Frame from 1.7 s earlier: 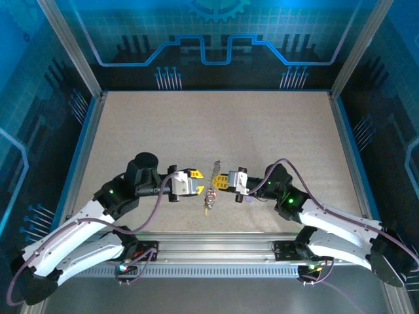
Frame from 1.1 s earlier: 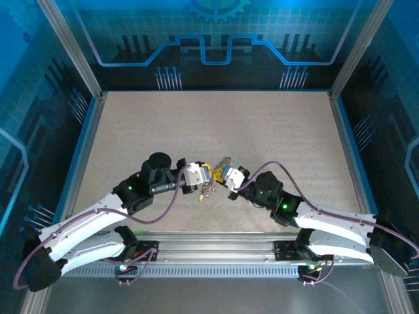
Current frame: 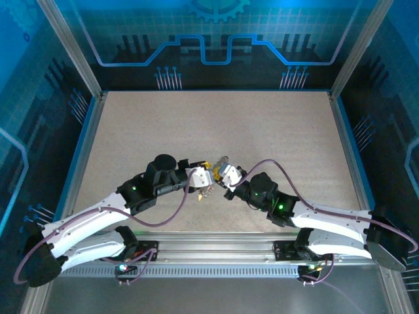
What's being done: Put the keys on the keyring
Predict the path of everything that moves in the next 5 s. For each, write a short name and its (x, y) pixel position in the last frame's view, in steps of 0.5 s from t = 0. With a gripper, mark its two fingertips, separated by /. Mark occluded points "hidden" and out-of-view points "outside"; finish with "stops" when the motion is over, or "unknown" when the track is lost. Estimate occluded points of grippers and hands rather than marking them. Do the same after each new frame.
robot's left gripper: (211, 167)/(212, 170) (209, 164)/(209, 165) (208, 157)/(211, 165) (211, 158)/(213, 166) (212, 160)/(214, 166) (213, 163)/(214, 166) (212, 160)/(214, 167) (213, 163)/(215, 169) (214, 162)/(216, 169) (215, 162)/(216, 168) (215, 166)/(215, 168)
robot's right gripper: (213, 171)/(213, 171) (218, 166)/(219, 166) (218, 165)/(218, 165) (217, 166)/(217, 166) (217, 167)/(217, 166) (216, 167)/(217, 167) (217, 167)/(217, 167) (219, 166)/(220, 165) (218, 167)/(219, 167) (218, 168)/(218, 168) (217, 170)/(217, 170)

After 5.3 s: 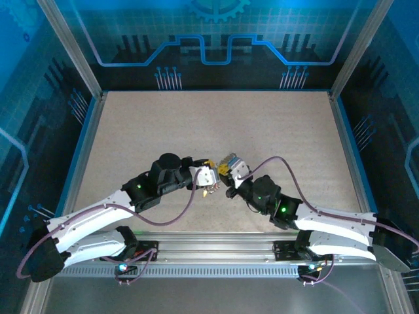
large metal keyring: (221, 172) (225, 171) (227, 174) (221, 186) (218, 191) (216, 193) (216, 200) (213, 200) (212, 199) (213, 201) (213, 203)
key with yellow tag: (205, 193) (210, 190) (219, 198) (217, 212) (215, 218) (214, 218) (217, 232) (217, 230) (218, 225) (221, 228) (221, 229)
key with red tag: (212, 186) (216, 183) (223, 187) (219, 203) (218, 209) (217, 209) (218, 217) stops
robot's left gripper: (213, 164)/(214, 166) (202, 152)/(207, 161) (205, 169)/(208, 180) (212, 185)/(212, 187) (214, 190)/(214, 193) (214, 193)/(214, 195) (214, 197)/(213, 198) (214, 199)/(213, 202) (213, 200)/(212, 203) (214, 201)/(214, 202) (215, 203)/(215, 203)
robot's right gripper: (220, 167)/(220, 166) (222, 169)/(223, 169) (226, 175)/(226, 174) (219, 188)/(219, 187) (219, 191)/(219, 190) (217, 193)/(217, 193) (217, 196)/(217, 195) stops

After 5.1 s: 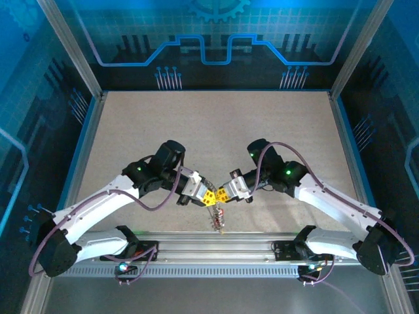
large metal keyring: (213, 203) (212, 204) (213, 202) (214, 199) (215, 197) (216, 197) (217, 197) (216, 198) (219, 201) (210, 198) (206, 194)
key with yellow tag: (221, 230) (218, 232) (220, 229) (224, 226) (228, 222) (228, 224) (226, 225) (222, 222) (215, 229) (191, 210) (183, 203)
key with red tag: (220, 215) (219, 215) (220, 214) (222, 213) (224, 212) (224, 211) (224, 210) (221, 211) (218, 215) (200, 201) (195, 192)
robot's left gripper: (215, 203)/(215, 204) (215, 203)/(214, 205) (215, 203)/(215, 203) (215, 192)/(215, 192) (215, 190)/(215, 190) (215, 191)/(215, 191) (215, 191)/(215, 191) (217, 187)/(217, 187) (219, 191)/(219, 191) (219, 192)/(219, 192) (202, 160)/(208, 171)
robot's right gripper: (217, 198)/(216, 197) (216, 198)/(216, 198) (216, 198)/(216, 198) (218, 189)/(216, 182) (222, 186)/(220, 178) (221, 193)/(220, 186) (219, 192)/(218, 186) (221, 189)/(221, 183) (225, 194)/(224, 187) (224, 189)/(223, 182) (227, 176)/(229, 170)

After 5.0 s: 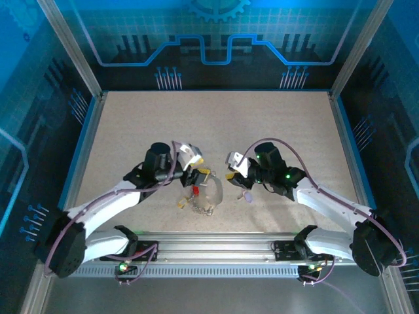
robot's left gripper: (203, 161)/(209, 171) (154, 155)/(173, 152) (150, 160)/(168, 151) (150, 160)/(168, 151) (150, 160)/(168, 152) (150, 161)/(168, 152) (147, 162)/(164, 151) stops
robot's right gripper: (227, 176)/(229, 170) (215, 205)/(212, 196) (202, 218)/(196, 211) (194, 202)/(191, 198) (197, 203)/(194, 200) (199, 205)/(195, 200) (200, 207)/(195, 203) (201, 210)/(196, 207) (201, 209)/(197, 207) (203, 207)/(198, 205) (205, 203)/(200, 201)

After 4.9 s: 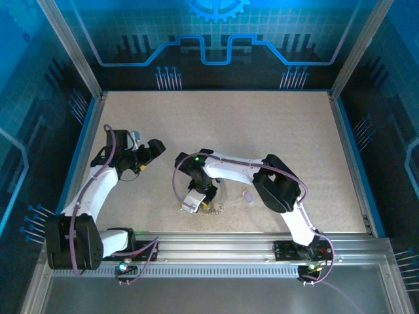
large metal keyring: (211, 192) (211, 192) (210, 192) (209, 193) (209, 193) (209, 194) (211, 191) (215, 186) (217, 183) (239, 171) (258, 163)
key with yellow tag: (185, 203) (185, 203) hidden hidden hidden hidden hidden (201, 199) (207, 181) (235, 166) hidden
key with red tag: hidden hidden hidden hidden hidden hidden hidden (209, 196) (213, 178) (236, 162) hidden
robot's left gripper: (148, 161)/(163, 149) (149, 161)/(163, 149) (149, 161)/(163, 149) (149, 161)/(163, 149) (149, 161)/(164, 149) (149, 161)/(164, 149) (151, 158)/(165, 148) (163, 148)/(173, 149) (180, 145)/(189, 152) (195, 152)/(203, 164) (224, 173)/(228, 187)
robot's right gripper: (205, 203)/(200, 200) (204, 204)/(199, 201) (204, 206)/(199, 203) (202, 206)/(197, 203) (201, 207)/(197, 205) (199, 207)/(197, 206) (200, 206)/(200, 206) (211, 193)/(211, 193) (217, 171)/(217, 171) (241, 161)/(241, 160) (261, 151)/(261, 150)

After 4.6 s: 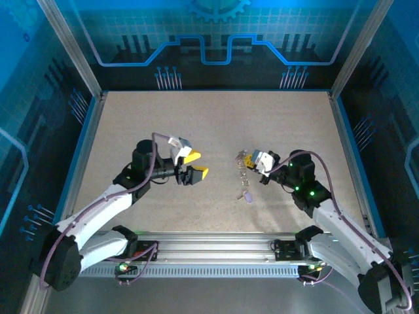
large metal keyring: (243, 169) (262, 162) (278, 156) (280, 153) (280, 153) (280, 153) (280, 153) (279, 153) (270, 157) (247, 169) (234, 185)
key with yellow tag: (241, 164) hidden hidden hidden hidden hidden hidden hidden hidden (245, 163) (229, 184)
key with red tag: (240, 159) hidden hidden hidden hidden hidden hidden hidden hidden (242, 158) (223, 176)
key with purple tag: (245, 196) (245, 196) (245, 196) (245, 196) (246, 195) (246, 195) (247, 195) (246, 195) (238, 186) (216, 170) (213, 181)
robot's left gripper: (200, 156)/(208, 169) (228, 173)/(233, 187) (243, 177)/(252, 182) (242, 188)/(248, 189) (240, 190)/(245, 190) (242, 190)/(246, 191) (244, 190)/(247, 190) (246, 191)/(246, 191) (237, 179)/(237, 179) (213, 161)/(214, 161) (211, 178)/(211, 178)
robot's right gripper: (245, 159)/(245, 158) (268, 147)/(268, 147) (286, 142)/(286, 142) (289, 140)/(289, 140) (288, 141)/(288, 140) (288, 140)/(288, 140) (287, 140)/(288, 140) (287, 140)/(288, 140) (275, 142)/(276, 142) (247, 159)/(247, 159) (233, 180)/(233, 180)

